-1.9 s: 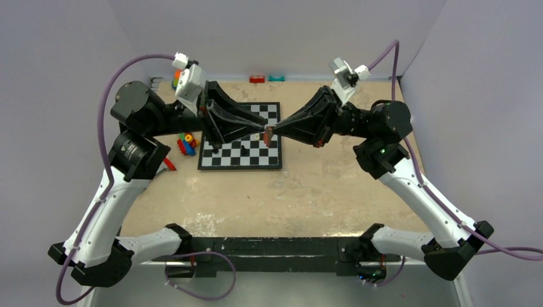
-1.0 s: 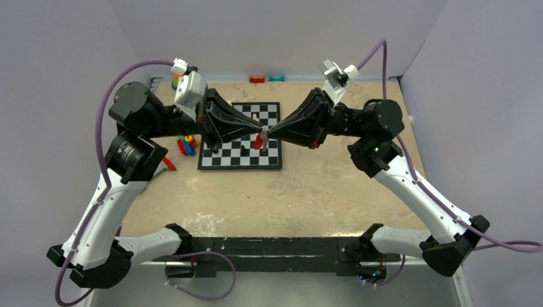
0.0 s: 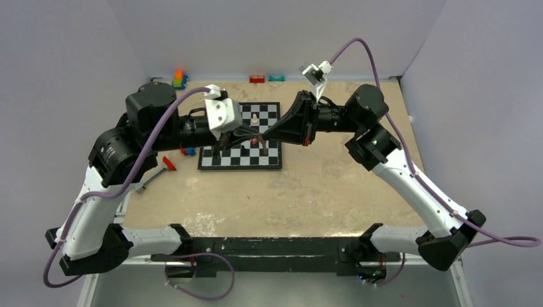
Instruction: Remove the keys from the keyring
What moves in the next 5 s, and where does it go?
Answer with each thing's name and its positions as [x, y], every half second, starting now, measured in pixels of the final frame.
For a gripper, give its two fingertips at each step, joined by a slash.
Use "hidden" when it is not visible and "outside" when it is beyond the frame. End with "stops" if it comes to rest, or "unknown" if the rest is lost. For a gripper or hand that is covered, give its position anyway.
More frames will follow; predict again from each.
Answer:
red key tag with ring: [255, 142] [255, 148] hidden [262, 145] [260, 144] [261, 144] [262, 145] [263, 146] [265, 145] [266, 144] [262, 148]
robot's left gripper: [262, 135]/[262, 135] [266, 139]/[266, 139] [263, 131]/[269, 152] [238, 121]/[246, 142] [253, 131]/[255, 143] [262, 129]/[263, 135] [262, 124]/[263, 133] [264, 127]/[264, 132] [266, 133]/[266, 134] [261, 135]/[261, 135] [270, 138]/[270, 138]

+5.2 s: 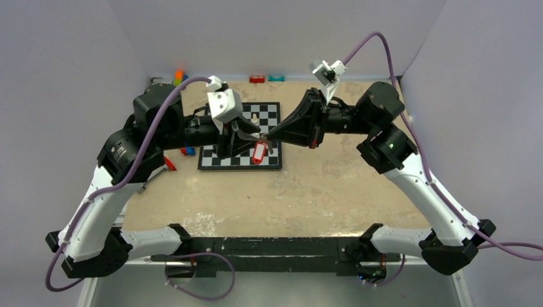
red key tag with ring: [260, 152] [266, 143] [274, 132] [271, 134] stops
small silver key: [269, 145] [274, 140] [279, 134] [279, 132] [277, 130] stops
robot's left gripper: [261, 130]/[264, 141] [246, 121]/[250, 136] [257, 119]/[257, 133] [263, 114]/[263, 126] [268, 113]/[268, 121] [267, 115]/[267, 127] [267, 118]/[267, 127] [271, 118]/[271, 123] stops
robot's right gripper: [268, 134]/[268, 134] [275, 130]/[275, 130] [283, 125]/[283, 125] [283, 123]/[283, 123] [280, 121]/[280, 121] stops

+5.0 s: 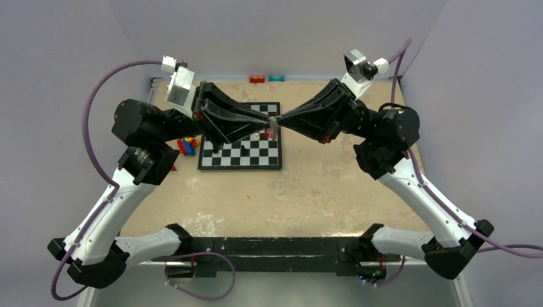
red key tag with ring: [268, 131] [267, 132] [264, 135] [259, 140] [257, 146] [258, 156] [262, 181] [265, 203] [266, 212] stops
small silver key: [274, 128] [272, 130] [270, 133] [268, 139] [268, 145] [269, 150] [270, 152] [269, 151] [271, 148] [276, 166] [280, 186]
robot's left gripper: [270, 118]/[269, 121] [269, 120]/[269, 120] [264, 125]/[264, 125] [262, 132]/[262, 132] [262, 140]/[262, 140] [262, 148]/[262, 148] [256, 137]/[260, 152] [243, 124]/[255, 149] [234, 131]/[252, 148] [232, 156]/[253, 164] [231, 160]/[254, 165]
robot's right gripper: [278, 119]/[278, 118] [277, 119]/[277, 119] [272, 123]/[272, 123] [268, 130]/[268, 130] [267, 136]/[267, 136] [264, 142]/[264, 142] [263, 143]/[263, 142] [263, 141]/[263, 141] [268, 135]/[268, 135] [275, 157]/[275, 157] [279, 179]/[280, 179]

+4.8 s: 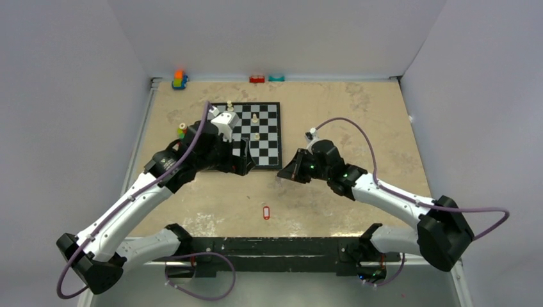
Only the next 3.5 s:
small silver key: [279, 181] [281, 194] [282, 203] [283, 205] stops
robot's left gripper: [231, 157]/[254, 164] [228, 159]/[252, 164] [226, 159]/[251, 163] [225, 159]/[249, 164] [225, 159]/[249, 164] [218, 156]/[243, 162] [184, 150]/[213, 155] [172, 159]/[201, 163]
robot's right gripper: [279, 175]/[279, 175] [282, 187]/[282, 187] [283, 197]/[283, 197] [282, 200]/[283, 200] [283, 201]/[289, 205] [282, 187]/[301, 194] [298, 158]/[319, 160] [314, 148]/[336, 151]

